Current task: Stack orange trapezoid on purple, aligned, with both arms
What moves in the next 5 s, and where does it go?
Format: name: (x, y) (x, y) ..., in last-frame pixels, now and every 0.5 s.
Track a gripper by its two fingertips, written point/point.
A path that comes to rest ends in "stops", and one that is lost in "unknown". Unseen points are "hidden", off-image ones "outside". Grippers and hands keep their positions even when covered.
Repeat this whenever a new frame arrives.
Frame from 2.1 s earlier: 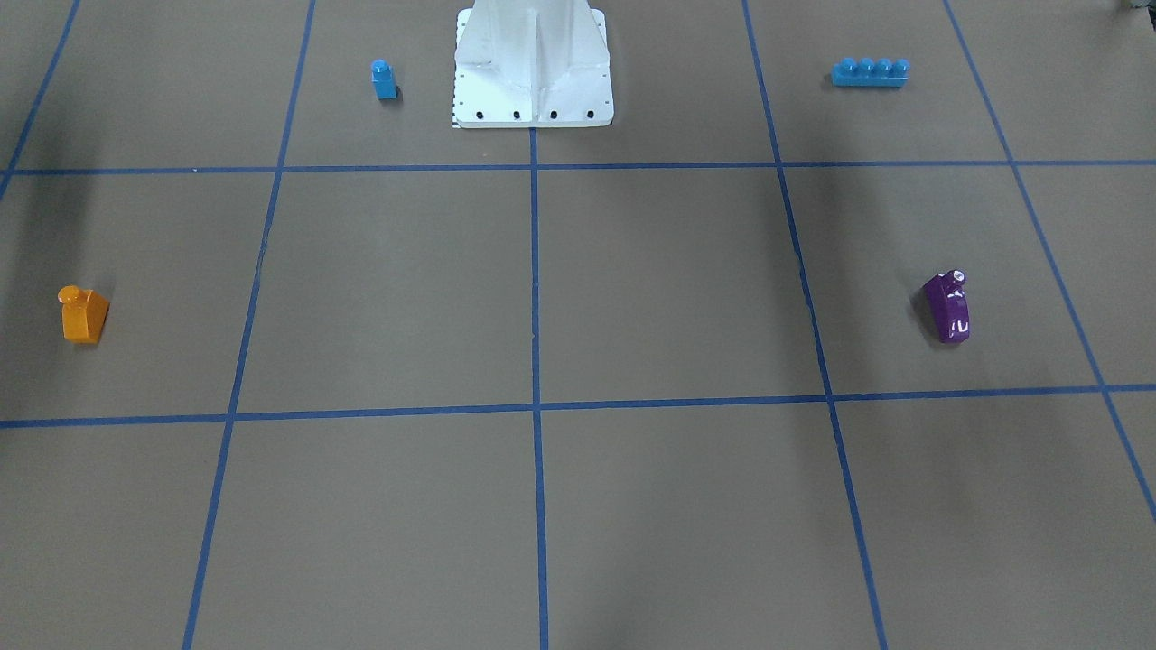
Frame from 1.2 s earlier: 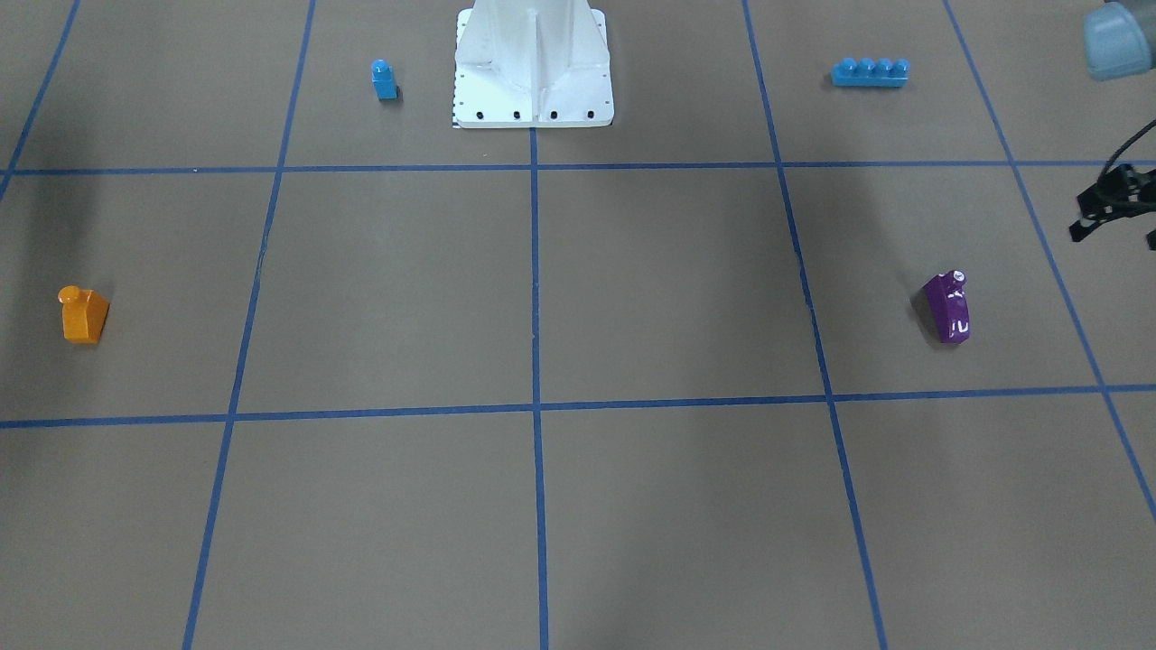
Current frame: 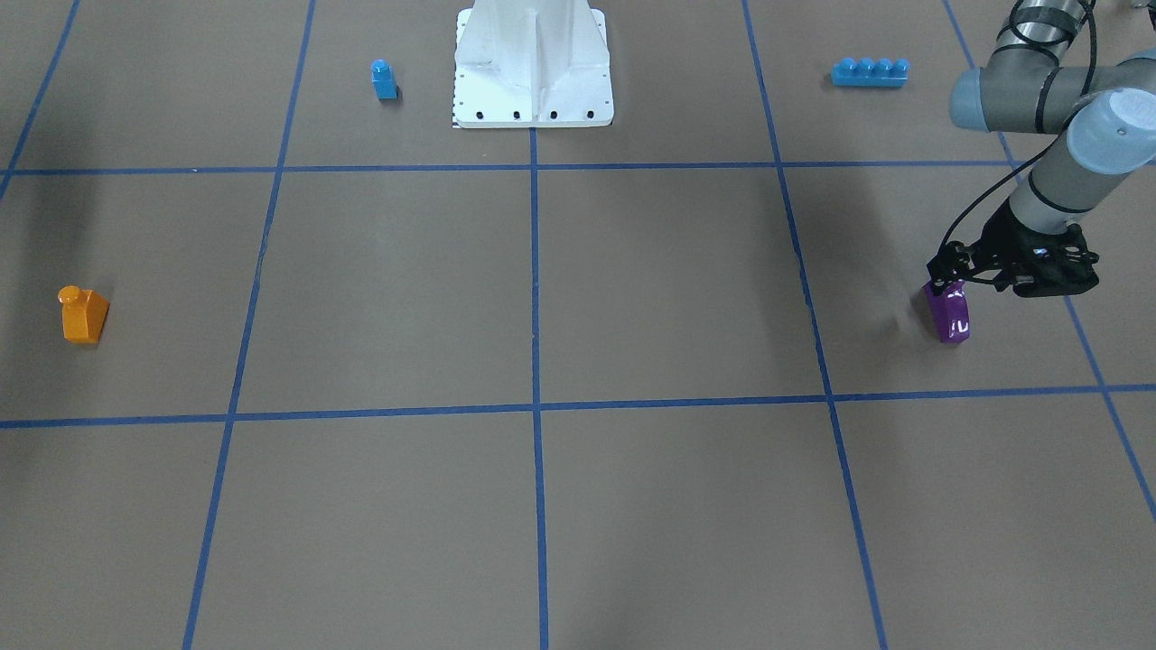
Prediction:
purple block: (948, 307) (948, 307) (901, 312) (850, 318) (751, 322) (630, 329) (585, 348) (540, 366) (523, 374) stops
robot's left gripper: (995, 290)/(936, 293) (976, 300)/(934, 302) (951, 297)/(929, 298) (918, 300)/(894, 299) (746, 307)/(720, 301) (614, 330)/(592, 317) (540, 367)/(521, 353) (542, 372)/(523, 358) (541, 369)/(516, 350) (556, 389)/(502, 350) (597, 379)/(529, 340)
robot's right gripper: outside outside outside outside outside outside outside outside outside outside (0, 285)/outside

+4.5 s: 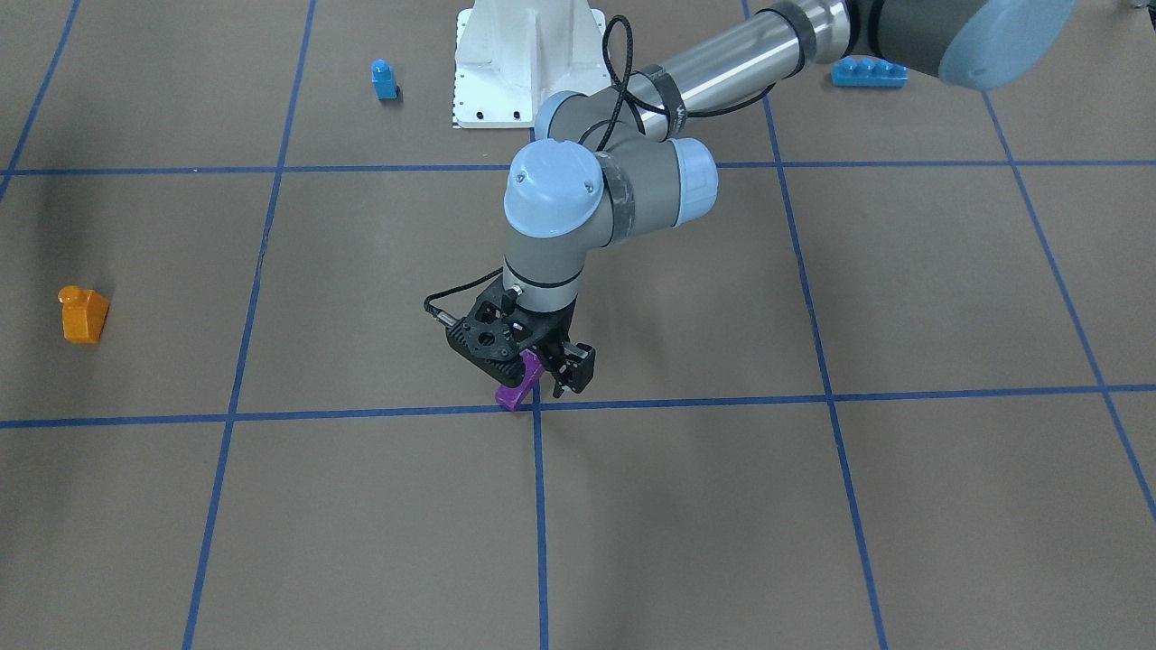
orange trapezoid block: (83, 314) (83, 314) (83, 314) (83, 314) (83, 314) (84, 314) (93, 313) (119, 316) (255, 346) (459, 374) (517, 359)
robot's left gripper: (557, 390)/(502, 351) (601, 377)/(532, 338) (655, 364)/(579, 328) (670, 367)/(593, 332) (676, 369)/(599, 334) (679, 370)/(603, 336) (680, 370)/(605, 336) (690, 372)/(613, 339) (819, 381)/(740, 350) (991, 357)/(910, 331) (1089, 344)/(1007, 316)
robot's right gripper: outside (7, 285)/outside (76, 287)/(4, 290) (99, 300)/(30, 304) (113, 312)/(46, 316) (114, 313)/(60, 317) (105, 313)/(81, 315) (123, 310)/(98, 310) (276, 343)/(251, 338) (477, 372)/(452, 363) (553, 354)/(531, 342)

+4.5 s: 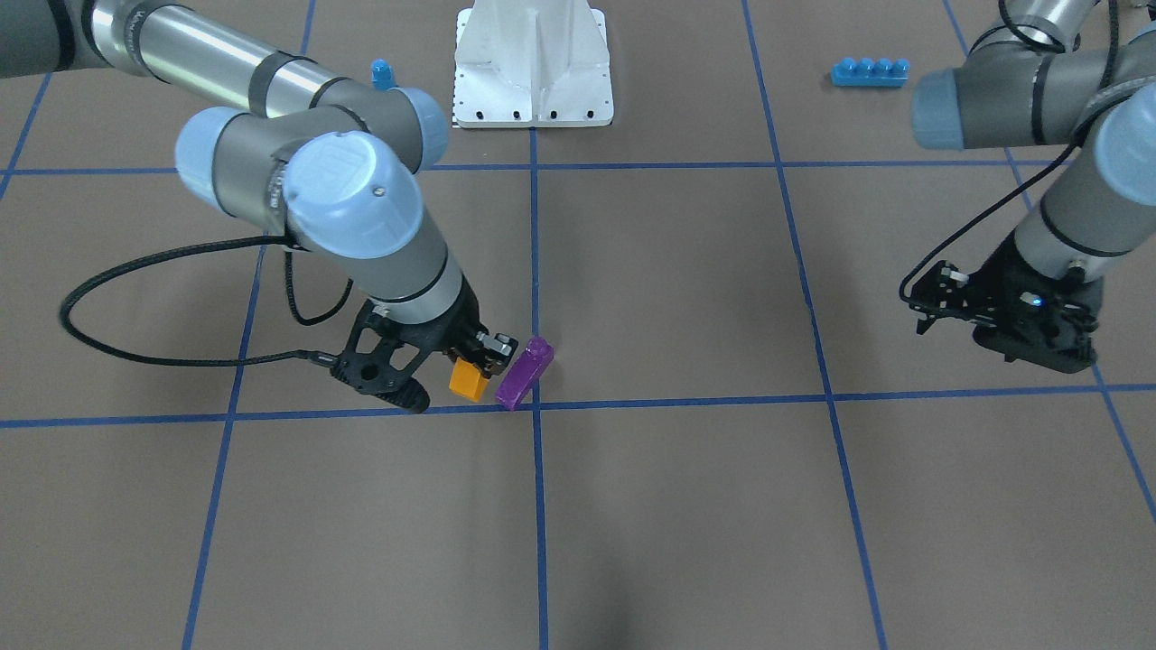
orange trapezoid block: (471, 376) (520, 358) (536, 353) (532, 355) (530, 355) stops
robot's left gripper: (1000, 356)/(919, 330) (1092, 343)/(1010, 316) stops
robot's right gripper: (484, 371)/(459, 362) (555, 354)/(533, 341) (553, 357)/(534, 342) (550, 358)/(532, 342) (545, 362)/(527, 346) (548, 357)/(530, 341) (547, 357)/(529, 342) (541, 359)/(523, 343) (535, 357)/(517, 342) (536, 354)/(518, 339) (546, 359)/(516, 335)

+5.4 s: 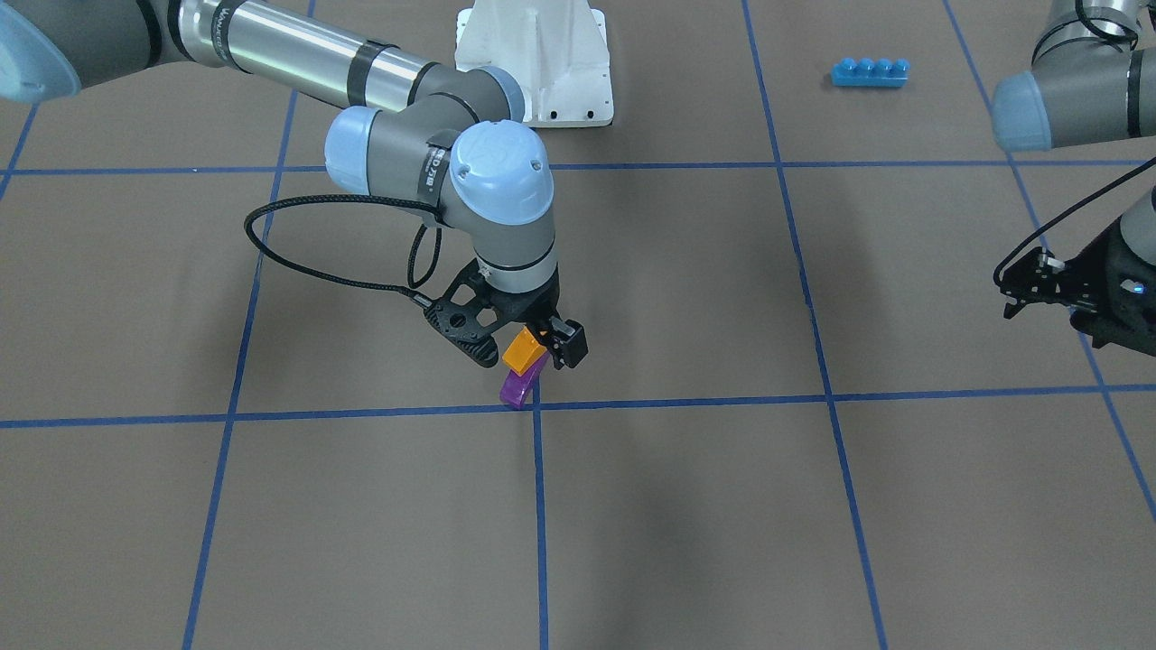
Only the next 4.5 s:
robot's left gripper: (1093, 342)/(1011, 314) (1133, 342)/(1047, 312) outside outside outside outside stops
robot's right gripper: (560, 363)/(508, 323) (463, 326)/(395, 294) (89, 310)/outside outside outside outside outside outside stops

